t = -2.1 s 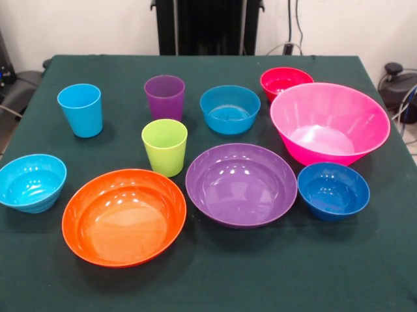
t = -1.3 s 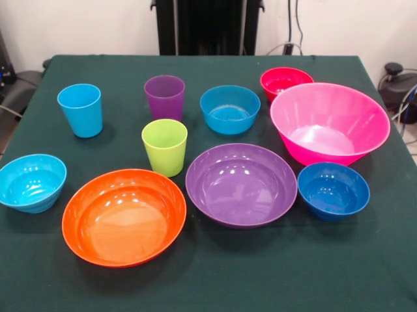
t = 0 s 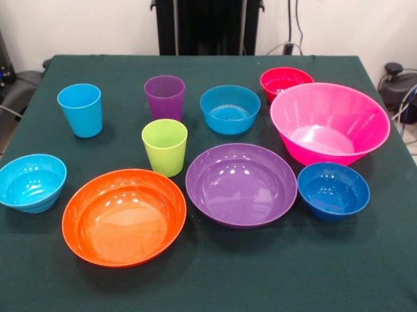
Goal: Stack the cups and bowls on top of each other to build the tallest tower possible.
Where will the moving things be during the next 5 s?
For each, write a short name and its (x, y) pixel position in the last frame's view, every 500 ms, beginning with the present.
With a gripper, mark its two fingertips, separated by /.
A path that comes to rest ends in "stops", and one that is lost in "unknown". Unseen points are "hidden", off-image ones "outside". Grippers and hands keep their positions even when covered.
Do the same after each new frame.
gripper: outside outside (306, 16)/(279, 16) (291, 43)/(266, 42) (277, 64)/(252, 62) (270, 68)/(245, 67) (260, 57)/(234, 55) (258, 50)/(231, 47) stops

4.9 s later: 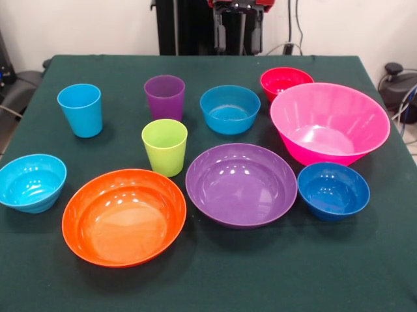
gripper: (256, 50)/(229, 48) (263, 50)/(236, 49) (273, 48)/(246, 47) (297, 40)/(270, 38) (297, 39)/(269, 37) (275, 46)/(247, 43) (264, 52)/(236, 49) (271, 52)/(243, 49) (273, 51)/(246, 48) stops

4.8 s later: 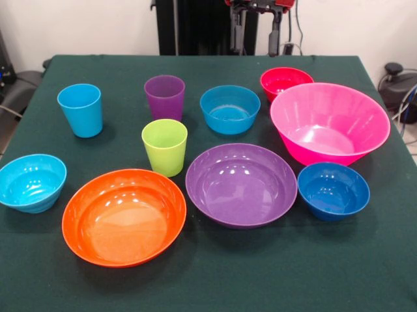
gripper: (272, 53)/(245, 49) (276, 51)/(249, 47) (274, 49)/(246, 45) (267, 56)/(239, 52) (263, 60)/(236, 55) (266, 56)/(239, 50) (261, 56)/(234, 49) (239, 64)/(213, 56) (256, 63)/(230, 56) (287, 61)/(260, 54) (284, 67)/(258, 59)

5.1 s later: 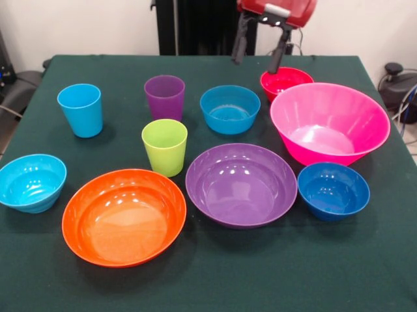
gripper: (274, 70)/(248, 62) (250, 86)/(224, 78) (257, 89)/(234, 81) (277, 82)/(254, 74) (275, 80)/(252, 72) (271, 82)/(248, 74) (267, 88)/(245, 80) (270, 89)/(249, 82) (302, 84)/(281, 77) (312, 77)/(290, 69) (281, 75)/(258, 66)

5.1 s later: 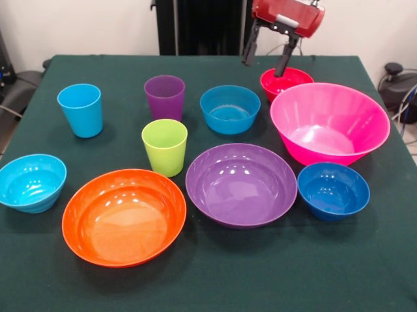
gripper: (278, 75)/(254, 66) (286, 67)/(264, 59) (287, 67)/(265, 59) (271, 81)/(250, 73) (274, 92)/(253, 85) (286, 94)/(265, 87) (281, 89)/(260, 81) (271, 78)/(249, 70) (280, 74)/(258, 67) (282, 69)/(259, 62) (275, 72)/(253, 64)

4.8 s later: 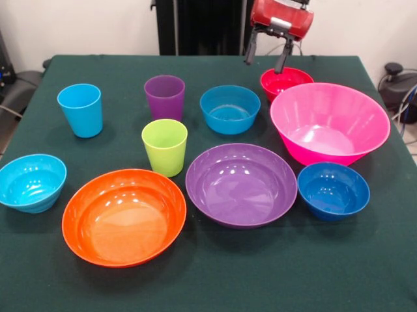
gripper: (277, 71)/(255, 63) (272, 76)/(250, 69) (269, 83)/(248, 76) (275, 87)/(255, 80) (277, 86)/(258, 79) (274, 86)/(255, 78) (268, 86)/(250, 78) (256, 89)/(238, 81) (259, 91)/(240, 85) (268, 79)/(248, 73) (276, 46)/(257, 40)

